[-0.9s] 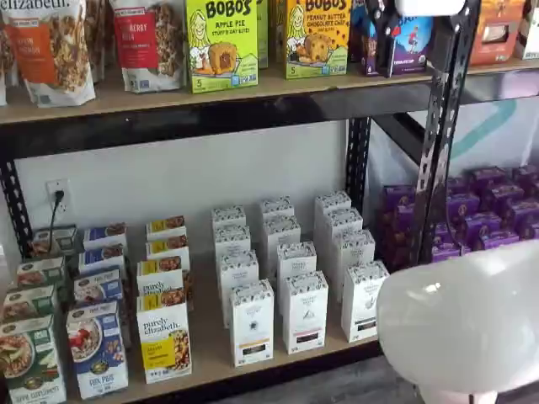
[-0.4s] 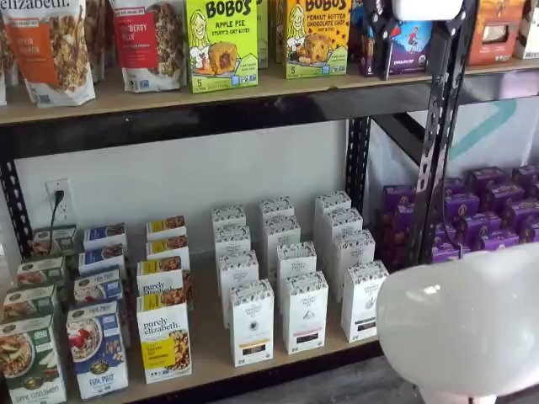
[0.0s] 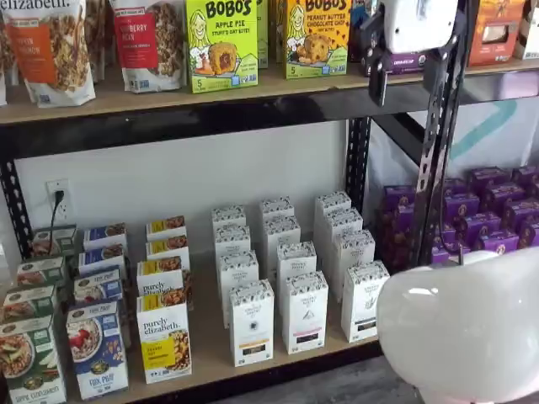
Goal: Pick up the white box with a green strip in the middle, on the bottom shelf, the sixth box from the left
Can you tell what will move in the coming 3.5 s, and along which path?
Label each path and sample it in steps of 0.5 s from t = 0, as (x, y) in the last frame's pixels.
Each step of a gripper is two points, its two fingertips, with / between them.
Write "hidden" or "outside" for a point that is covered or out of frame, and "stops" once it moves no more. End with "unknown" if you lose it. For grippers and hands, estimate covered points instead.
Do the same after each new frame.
robot gripper: (382, 106)/(433, 101) (367, 151)/(419, 145) (360, 191)/(410, 184) (359, 235)/(407, 228) (358, 274)/(404, 267) (354, 296)/(399, 288) (347, 301)/(392, 293) (345, 301)/(389, 293)

